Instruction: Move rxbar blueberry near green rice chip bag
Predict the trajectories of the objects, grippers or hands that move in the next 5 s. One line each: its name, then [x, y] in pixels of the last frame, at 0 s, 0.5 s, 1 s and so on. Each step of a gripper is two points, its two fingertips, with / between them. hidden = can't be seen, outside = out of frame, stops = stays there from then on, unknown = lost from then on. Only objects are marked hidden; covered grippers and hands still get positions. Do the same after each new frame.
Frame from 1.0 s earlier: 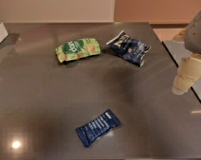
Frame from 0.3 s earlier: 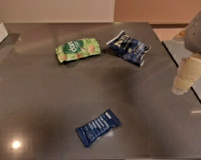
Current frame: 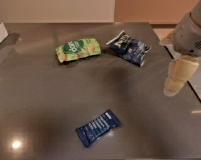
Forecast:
blue RXBAR snack bar: [98, 128] [98, 128] [98, 128] [98, 128] [98, 128] [98, 128] [98, 128] [99, 127] [100, 125] [100, 118] [100, 113]
robot gripper: [160, 43]/[169, 95] [137, 54]/[152, 104] [115, 66]/[135, 117] [102, 78]/[127, 130] [90, 90]/[120, 143] [90, 99]/[114, 141] [90, 108]/[108, 139] [91, 115]/[103, 136] [95, 117]/[102, 130] [98, 116]/[101, 121] [98, 113]/[100, 116]

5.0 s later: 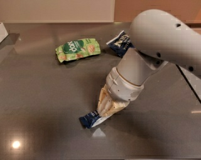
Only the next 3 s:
blue RXBAR snack bar: [100, 113] [92, 101] [84, 85] [85, 74] [86, 63] [88, 63] [88, 65]
robot gripper: [98, 113]/[100, 116] [91, 99]/[93, 102] [82, 83]/[84, 86] [83, 72]/[85, 75] [84, 61]/[86, 64] [85, 57]/[88, 63] [82, 52]/[89, 68]

